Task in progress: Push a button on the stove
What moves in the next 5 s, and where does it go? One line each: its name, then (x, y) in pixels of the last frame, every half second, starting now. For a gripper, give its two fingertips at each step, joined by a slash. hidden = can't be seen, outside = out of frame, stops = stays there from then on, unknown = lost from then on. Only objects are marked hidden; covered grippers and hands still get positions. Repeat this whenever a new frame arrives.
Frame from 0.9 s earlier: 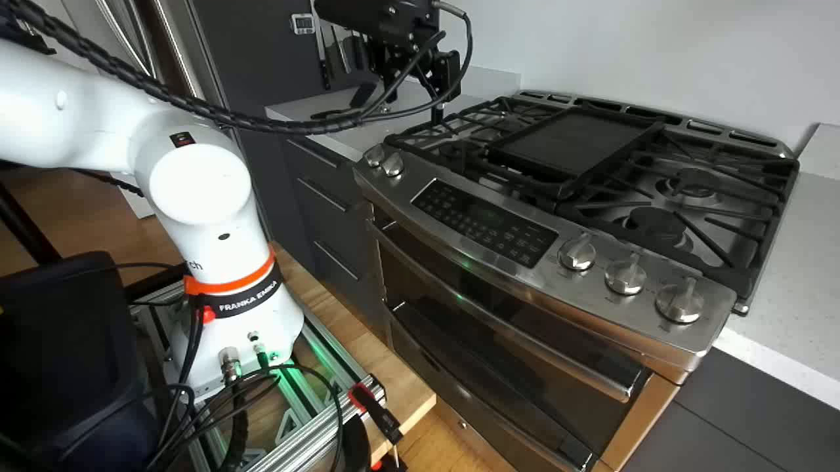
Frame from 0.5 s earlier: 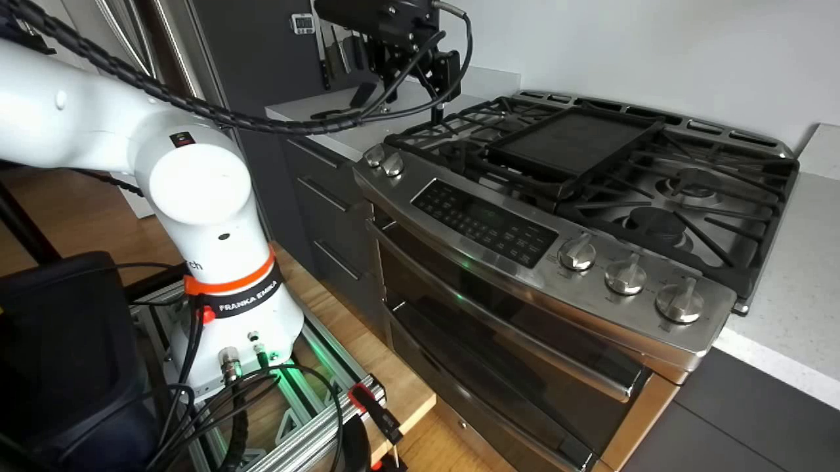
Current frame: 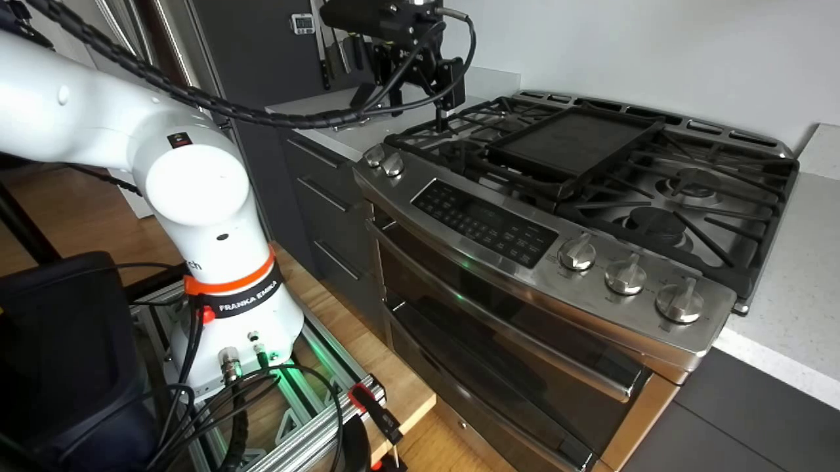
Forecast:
gripper: (443, 133)/(401, 119) (448, 163)/(415, 152) (456, 194)/(446, 190) (473, 218)/(472, 218) (477, 234)/(476, 234) (481, 240)/(480, 240) stops

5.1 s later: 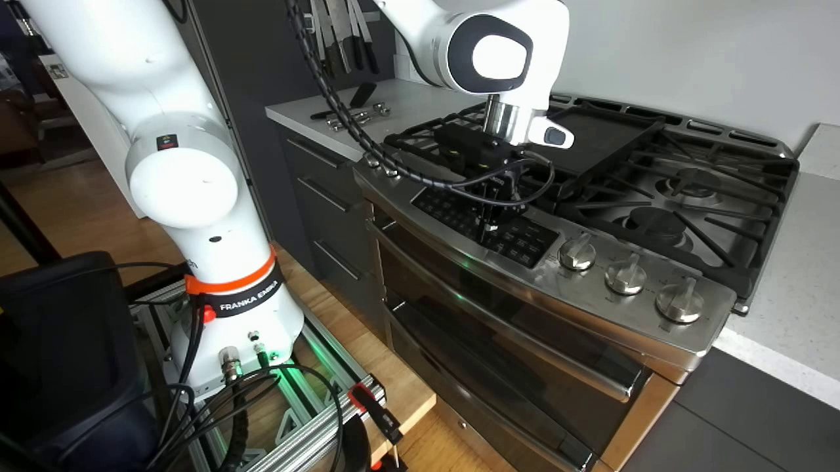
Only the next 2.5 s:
gripper: (483, 241)/(482, 241) (480, 228)/(480, 228) (460, 196)/(459, 196) (460, 135)/(434, 130) (453, 85)/(411, 75) (453, 86)/(411, 76)

